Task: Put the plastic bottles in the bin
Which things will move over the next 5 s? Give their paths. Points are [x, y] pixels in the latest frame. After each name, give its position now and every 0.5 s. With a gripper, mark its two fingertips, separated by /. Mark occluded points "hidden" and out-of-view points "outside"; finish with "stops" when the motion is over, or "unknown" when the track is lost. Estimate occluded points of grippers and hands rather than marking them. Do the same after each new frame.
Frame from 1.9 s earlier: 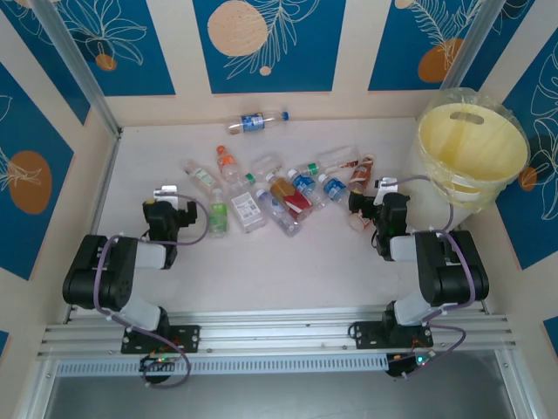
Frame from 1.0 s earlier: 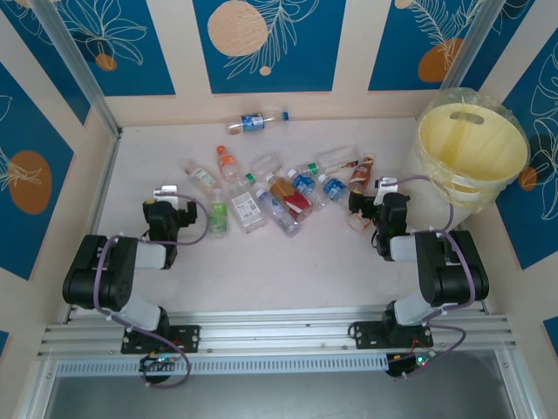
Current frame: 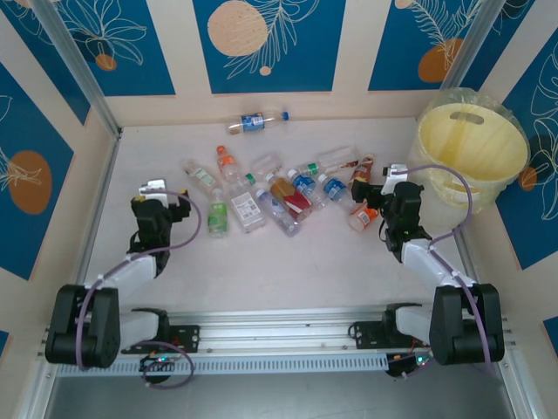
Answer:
green-label bottle: [218, 214] [218, 214] [218, 214] [221, 213] [245, 209] [268, 204] [285, 199] [297, 193] [309, 186] [395, 128] hidden
robot's left gripper: [147, 196]/[180, 191] [170, 217]/[196, 203] [198, 231]/[228, 226] [202, 228]/[228, 228] [210, 226]/[223, 227] [236, 214]/[249, 217] [270, 216]/[281, 224] [273, 215]/[283, 223] [261, 207]/[285, 224] [210, 205]/[240, 203] [205, 211]/[234, 206]
robot's right gripper: [360, 179]/[390, 180] [338, 195]/[361, 209] [322, 192]/[347, 204] [324, 193]/[351, 205] [323, 189]/[350, 200] [310, 178]/[332, 186] [283, 179]/[303, 190] [282, 192]/[295, 199] [298, 181]/[308, 185] [378, 122]/[396, 124] [465, 106]/[484, 116]

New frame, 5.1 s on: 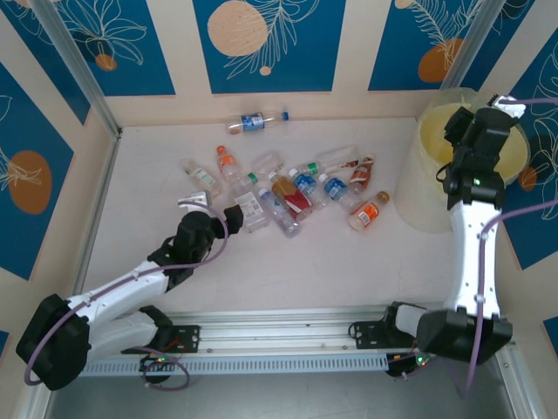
green-label bottle: hidden [433, 144] [421, 147] hidden hidden hidden hidden hidden hidden hidden hidden
orange-label bottle with gold cap: [369, 211] [369, 211] [369, 216] [376, 216] [375, 216] [374, 217] [373, 217] [369, 217] [361, 214] [355, 211] hidden
yellow bin with plastic liner: [461, 160] [456, 160] [441, 159] stops
robot's left gripper: [206, 211]/[234, 206] [206, 212]/[234, 206] [202, 214]/[230, 206] [193, 223]/[220, 212] [185, 227]/[211, 213] [192, 226]/[218, 213] [204, 218]/[229, 207] [202, 220]/[227, 208] [200, 221]/[225, 209] stops
robot's right gripper: [467, 113]/[485, 124] [433, 133]/[448, 142] [416, 142]/[431, 153] [418, 147]/[442, 164] [418, 123]/[451, 140] [337, 182]/[370, 179] [344, 214]/[376, 210] [347, 221]/[373, 220] [348, 220]/[376, 225] [348, 220]/[365, 223] [344, 213]/[361, 216]

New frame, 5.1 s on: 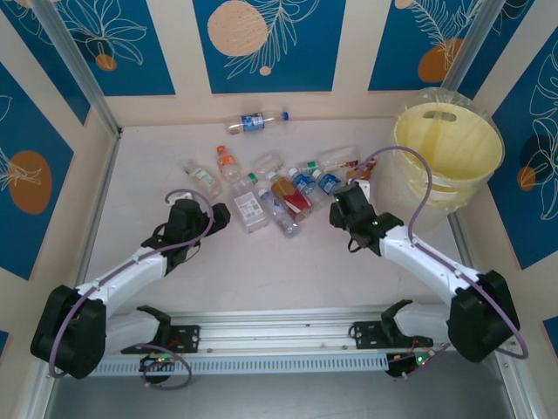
orange-label bottle with gold cap: hidden [342, 162] [414, 109] [446, 126] [455, 147] hidden hidden hidden hidden hidden hidden
robot's left gripper: [197, 222]/[222, 210] [198, 222]/[223, 209] [198, 222]/[222, 208] [198, 222]/[222, 208] [198, 219]/[223, 206] [197, 219]/[221, 205] [193, 221]/[218, 206] [193, 211]/[219, 197] [194, 195]/[219, 179] [200, 190]/[222, 174] [202, 197]/[215, 187]
robot's right gripper: [340, 209]/[358, 211] [323, 182]/[341, 177] [399, 124]/[421, 125] [428, 145]/[447, 151] [442, 156]/[463, 163] [431, 156]/[462, 166] [423, 135]/[460, 149] [347, 153]/[377, 151] [320, 170]/[349, 163] [329, 170]/[360, 165] [329, 171]/[360, 167]

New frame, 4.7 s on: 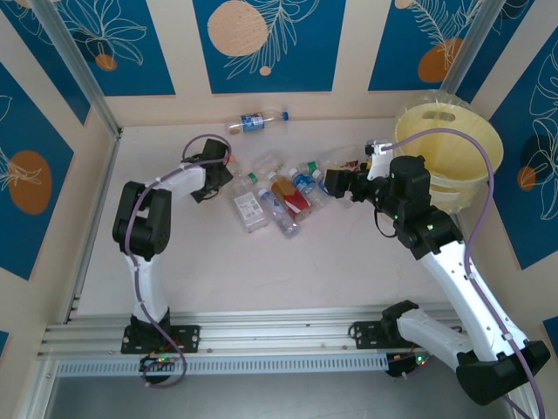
clear bottle with white and green label: hidden [201, 177] [201, 173] [240, 171] [278, 176] [286, 181] [294, 185] [333, 173] [389, 152] [444, 132] [449, 132]
robot's left gripper: [201, 193]/[221, 178] [202, 195]/[215, 186] [194, 191]/[209, 185] [234, 190]/[246, 190] [269, 196]/[276, 201] [281, 201]/[285, 207] [281, 199]/[288, 209] [263, 190]/[280, 197] [237, 185]/[262, 186] [236, 190]/[261, 192] [235, 191]/[260, 192]
robot's right gripper: [329, 170]/[361, 165] [329, 172]/[361, 168] [329, 168]/[360, 165] [316, 162]/[343, 164] [291, 161]/[307, 168] [283, 160]/[291, 164] [288, 162]/[294, 164] [316, 160]/[325, 163] [402, 129]/[413, 133] [469, 110]/[480, 119] [448, 129]/[460, 136]

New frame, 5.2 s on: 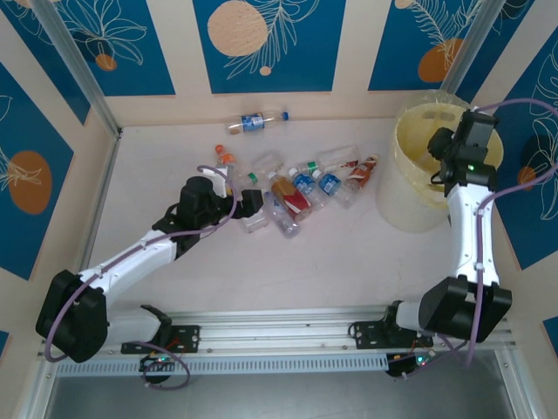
robot's left gripper: [235, 191]/[260, 193] [233, 196]/[258, 197] [231, 197]/[257, 197] [226, 197]/[253, 195] [220, 205]/[249, 196] [235, 218]/[264, 210] [237, 219]/[265, 211] [241, 217]/[267, 211] [226, 227]/[254, 220] [227, 224]/[255, 218] [235, 220]/[264, 220]
robot's right gripper: [443, 138]/[455, 145] [432, 160]/[445, 165] [421, 142]/[453, 154] [407, 128]/[443, 139] [341, 153]/[374, 151] [336, 157]/[368, 158] [300, 189]/[329, 185] stops

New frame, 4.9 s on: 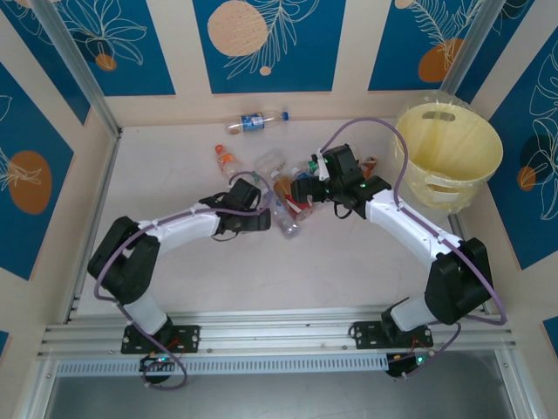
square clear bottle with white label: [248, 207] [251, 204] [253, 203] [254, 211] [255, 215] [256, 216] [257, 215] [258, 214] [258, 214] [257, 216] [266, 202]
robot's left gripper: [234, 221]/[263, 221] [240, 215]/[265, 214] [239, 220]/[251, 220] [239, 229]/[245, 229] [227, 227]/[250, 228] [224, 227]/[253, 222] [229, 229]/[260, 223] [237, 227]/[268, 221] [244, 228]/[273, 222] [242, 230]/[267, 227] [254, 216]/[276, 222]
robot's right gripper: [296, 189]/[326, 184] [296, 190]/[325, 185] [296, 191]/[325, 186] [288, 194]/[316, 189] [259, 197]/[281, 189] [265, 207]/[292, 205] [289, 201]/[317, 203] [290, 201]/[318, 204] [290, 202]/[318, 205] [290, 204]/[318, 206] [278, 195]/[302, 199]

